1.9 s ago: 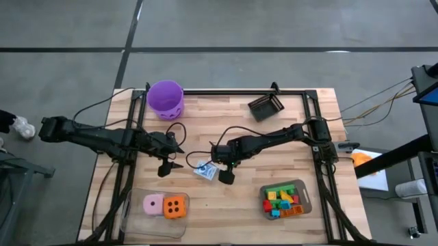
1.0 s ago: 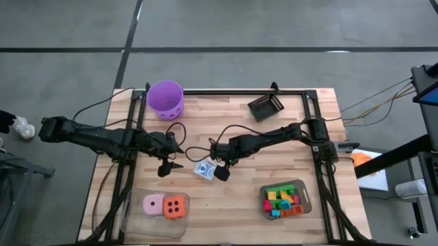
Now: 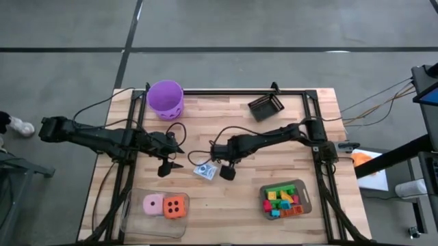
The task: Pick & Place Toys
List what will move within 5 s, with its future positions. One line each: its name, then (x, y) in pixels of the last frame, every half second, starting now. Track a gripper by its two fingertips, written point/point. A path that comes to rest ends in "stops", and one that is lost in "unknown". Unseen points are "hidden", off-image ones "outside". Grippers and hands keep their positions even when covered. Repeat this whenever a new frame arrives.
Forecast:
white card box: (221, 159) hidden hidden hidden hidden hidden hidden hidden hidden hidden (227, 140)
robot's right gripper: (226, 166)/(231, 153) (228, 162)/(232, 149) (231, 158)/(236, 145) (234, 156)/(237, 142) (233, 153)/(234, 140) (234, 156)/(235, 143) (234, 151)/(234, 149) (236, 155)/(236, 155) (234, 157)/(238, 148) (223, 147)/(230, 135) (225, 146)/(230, 138)

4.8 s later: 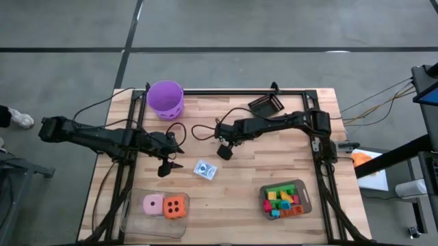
white card box: (227, 140) (227, 140) (228, 140) (246, 123) (269, 101) hidden hidden hidden hidden (269, 105) (269, 105)
robot's right gripper: (223, 148)/(230, 136) (226, 144)/(227, 142) (214, 148)/(214, 146) (245, 124)/(246, 122) (269, 106)/(271, 104) (265, 107)/(266, 105) (262, 107)/(267, 99) (249, 117)/(254, 108) (225, 158)/(228, 147) (210, 170)/(213, 158) (210, 181)/(212, 170)

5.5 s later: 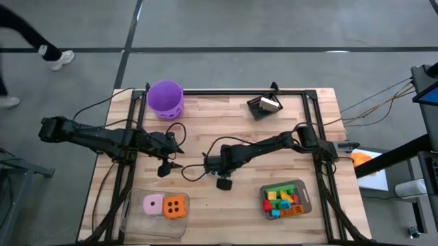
blue playing card box: (214, 167) (218, 164) (222, 162) hidden hidden hidden hidden (228, 152) stops
robot's right gripper: (224, 170)/(224, 168) (230, 161)/(230, 161) (227, 163)/(227, 163) (229, 167)/(230, 160) (226, 169)/(229, 155) (227, 164)/(230, 148) (233, 157)/(234, 154) (233, 158)/(233, 158) (233, 157)/(233, 157) (233, 155)/(233, 149) (233, 160)/(235, 147)

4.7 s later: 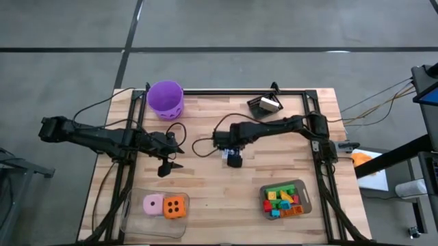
blue playing card box: (230, 153) (229, 156) (229, 158) (228, 161) (229, 162) (231, 163) (232, 164) (234, 163) hidden (235, 164) (235, 163)
robot's right gripper: (232, 155)/(234, 143) (232, 163)/(234, 150) (230, 163)/(231, 154) (231, 158)/(231, 158) (237, 153)/(237, 153) (219, 172)/(219, 172) (222, 167)/(222, 167) (232, 167)/(232, 167) (231, 165)/(230, 158) (239, 171)/(240, 156) (239, 170)/(240, 155)

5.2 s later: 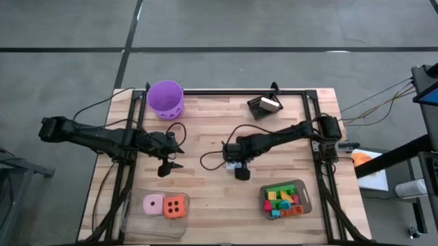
blue playing card box: (235, 163) (235, 163) (235, 163) (234, 163) (232, 158) (246, 131) (255, 112) (258, 103) (259, 103) hidden hidden
robot's right gripper: (237, 170)/(238, 155) (237, 171)/(238, 157) (238, 170)/(238, 158) (235, 171)/(235, 159) (227, 167)/(228, 154) (240, 138)/(245, 127) (256, 112)/(264, 103) (254, 108)/(261, 99) (260, 109)/(266, 100) stops

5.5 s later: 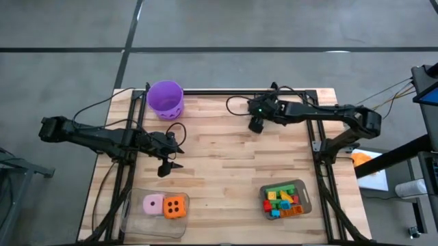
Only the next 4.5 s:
robot's left gripper: (184, 153)/(183, 167) (184, 153)/(183, 167) (184, 153)/(183, 167) (175, 155)/(169, 169) (176, 155)/(172, 169) (183, 151)/(181, 165) (186, 150)/(183, 164) (189, 148)/(185, 164) (175, 143)/(172, 158) (174, 142)/(172, 156)
robot's right gripper: (253, 112)/(257, 103) (230, 151)/(227, 139) (240, 158)/(237, 147) (240, 170)/(236, 159) (246, 171)/(241, 160) (269, 172)/(263, 160) (279, 172)/(273, 160) (283, 172)/(276, 160) (288, 168)/(283, 156) (280, 162)/(277, 151)

